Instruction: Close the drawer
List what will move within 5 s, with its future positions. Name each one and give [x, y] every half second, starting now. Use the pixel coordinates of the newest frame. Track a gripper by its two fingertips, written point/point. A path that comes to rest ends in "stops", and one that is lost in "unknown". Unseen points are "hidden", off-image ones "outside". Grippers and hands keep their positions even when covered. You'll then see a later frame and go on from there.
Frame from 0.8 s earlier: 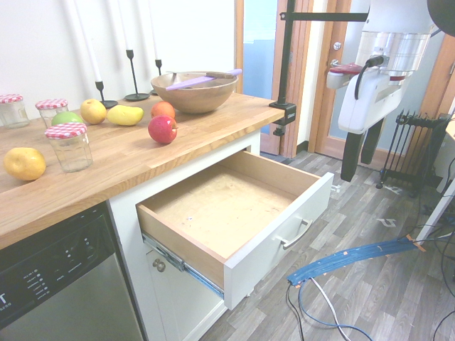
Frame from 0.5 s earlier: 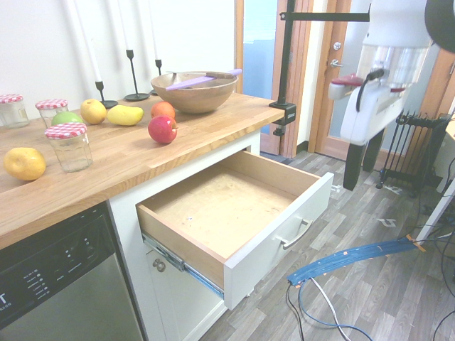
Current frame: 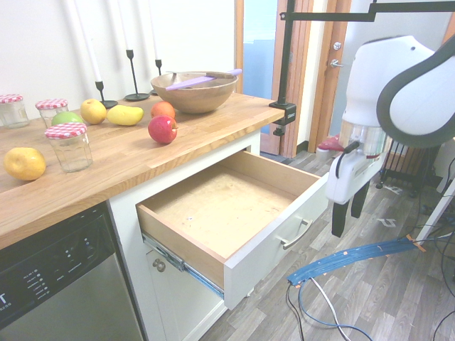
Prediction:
white wooden drawer: [235, 219] [235, 219] [235, 219] [235, 219] [235, 219] [229, 215] [219, 209] [206, 202] [195, 195] [189, 192] [187, 190]
Franka robot gripper: [336, 236]/[355, 217] [325, 263]/[343, 242] [321, 262]/[334, 248] [319, 259]/[326, 252] [313, 252]/[317, 249] [298, 245]/[302, 243] [281, 237]/[284, 235] [262, 225]/[265, 223] [245, 218]/[248, 216] [236, 206]/[240, 204] [237, 202]/[241, 199]

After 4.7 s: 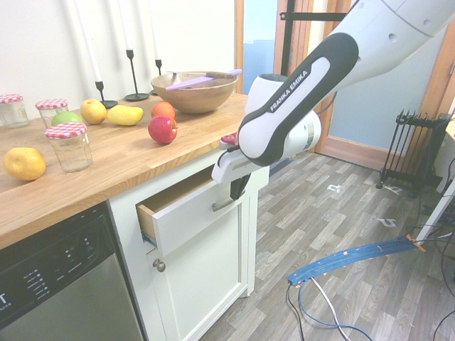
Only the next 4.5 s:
white wooden drawer: [187, 190] [187, 190] [187, 190] [187, 190] [184, 189] [180, 187] [176, 185] stops
Franka robot gripper: [234, 200]/[237, 198] [239, 203]/[243, 201] [244, 206]/[248, 204] [245, 210]/[248, 208] [237, 208]/[240, 205] [229, 206]/[232, 204] [222, 201]/[225, 199] [223, 191]/[226, 189] [247, 182]/[251, 180] [299, 185]/[303, 183]

